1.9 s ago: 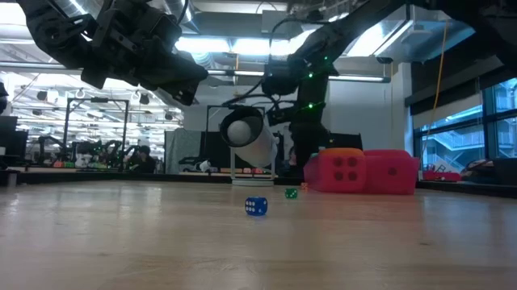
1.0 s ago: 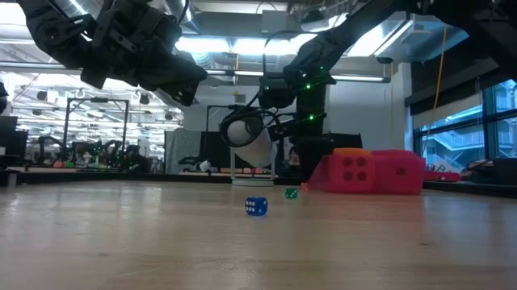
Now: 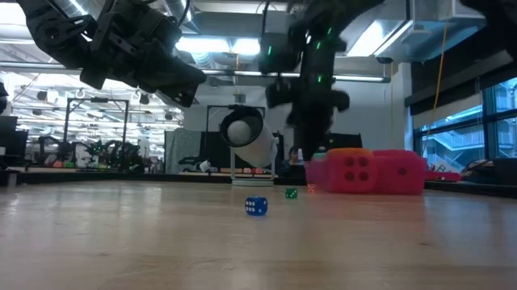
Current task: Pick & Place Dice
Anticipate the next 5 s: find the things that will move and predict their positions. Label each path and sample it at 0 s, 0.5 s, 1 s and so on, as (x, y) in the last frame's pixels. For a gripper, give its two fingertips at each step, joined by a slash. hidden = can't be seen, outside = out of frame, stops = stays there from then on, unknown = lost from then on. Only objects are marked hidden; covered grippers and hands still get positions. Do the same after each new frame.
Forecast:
robot's left gripper: (205, 78)/(203, 77) (208, 95)/(207, 94) (245, 104)/(241, 98) (297, 144)/(297, 139) (306, 160)/(310, 159) (305, 163)/(310, 165) (311, 130)/(312, 123) (251, 54)/(247, 43) (230, 61)/(223, 48) (220, 58)/(209, 44) (200, 46)/(188, 31)
robot's right gripper: (306, 162)/(306, 162) (283, 81)/(283, 81) (305, 72)/(305, 72) (317, 79)/(316, 89) (343, 79)/(342, 93) (344, 80)/(343, 93) (344, 80)/(343, 94) (348, 106)/(347, 114) (321, 152)/(317, 146) (315, 162)/(315, 161) (312, 177)/(312, 177)

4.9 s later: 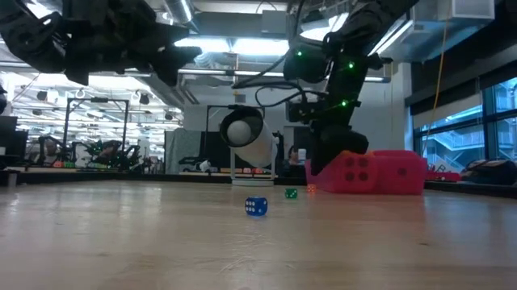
small orange die: (311, 188) (300, 188) (300, 188) (301, 189) (303, 191) stops
pink plastic bin with large dice: (366, 173) (371, 174) (371, 174) (371, 174) (371, 174) (371, 174) (371, 174) (371, 174) (371, 174) (350, 172) (350, 172)
robot's left gripper: (202, 50)/(190, 35) (199, 48)/(188, 33) (200, 53)/(189, 39) (200, 54)/(189, 39) (200, 55)/(189, 40) (200, 58)/(189, 44) (200, 60)/(189, 46) (199, 63)/(189, 49) (199, 65)/(188, 52) (199, 65)/(188, 52) (198, 70)/(188, 57)
robot's right gripper: (313, 174)/(313, 174) (311, 188)/(311, 188) (308, 181)/(308, 181) (296, 179)/(296, 179) (290, 183)/(290, 183) (294, 136)/(293, 136) (362, 133)/(362, 133) (407, 148)/(407, 148) (436, 163)/(436, 162) (395, 162)/(395, 162) (350, 116)/(350, 116)

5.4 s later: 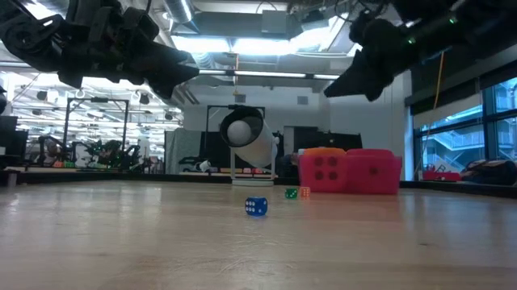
robot's right gripper: (325, 94)/(325, 94) (319, 104)/(319, 106) (311, 137)/(312, 147) (302, 184)/(303, 182) (303, 188)/(305, 184) (305, 191)/(305, 187) (298, 200)/(299, 196) (301, 205)/(302, 201) (302, 205)/(303, 202) (301, 203)/(301, 203) (304, 174)/(304, 174)

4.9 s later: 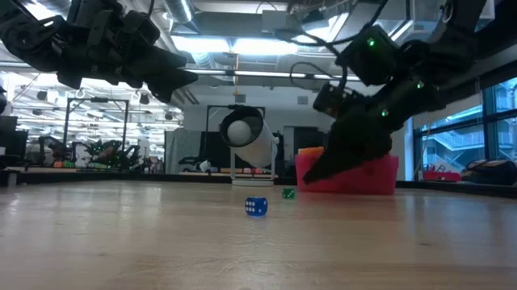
robot's right gripper: (303, 182)/(303, 182) (301, 80)/(301, 81) (334, 51)/(334, 52) (352, 62)/(353, 64) (351, 73)/(352, 75) (349, 81)/(350, 83) (359, 77)/(360, 79) (357, 86)/(359, 88) (341, 117)/(342, 117) (343, 148)/(345, 148) (344, 161)/(345, 161)

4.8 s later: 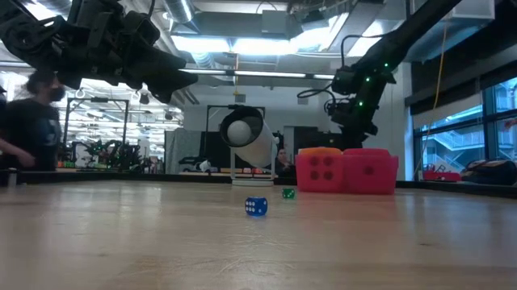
robot's right gripper: (343, 156)/(344, 156) (345, 169)/(347, 169) (347, 177)/(348, 177) (345, 176)/(347, 176) (346, 176)/(351, 176) (344, 171)/(350, 171) (340, 164)/(348, 166) (331, 146)/(339, 150) (339, 150)/(348, 154) (342, 154)/(353, 159) (348, 157)/(350, 158)

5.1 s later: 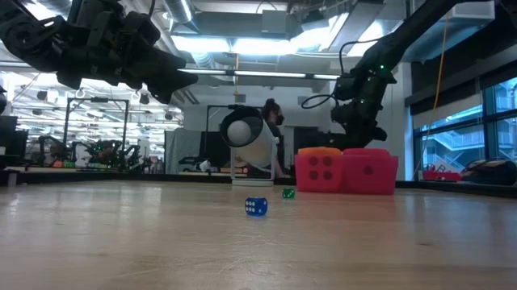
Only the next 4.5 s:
small orange die: hidden hidden hidden (318, 98) (304, 55) (313, 59) hidden hidden hidden hidden
robot's left gripper: (197, 78)/(186, 65) (197, 79)/(186, 65) (197, 79)/(186, 65) (197, 79)/(186, 65) (195, 85)/(185, 72) (210, 87)/(203, 72) (252, 82)/(248, 60) (264, 74)/(260, 50) (265, 78)/(262, 54) (264, 81)/(259, 60)
robot's right gripper: (348, 157)/(350, 158) (342, 154)/(355, 160) (336, 148)/(348, 159) (313, 97)/(315, 116) (301, 44)/(301, 61) (304, 65)/(303, 78) (275, 83)/(279, 80) (270, 66)/(274, 59) (261, 65)/(266, 56) (267, 73)/(273, 64)

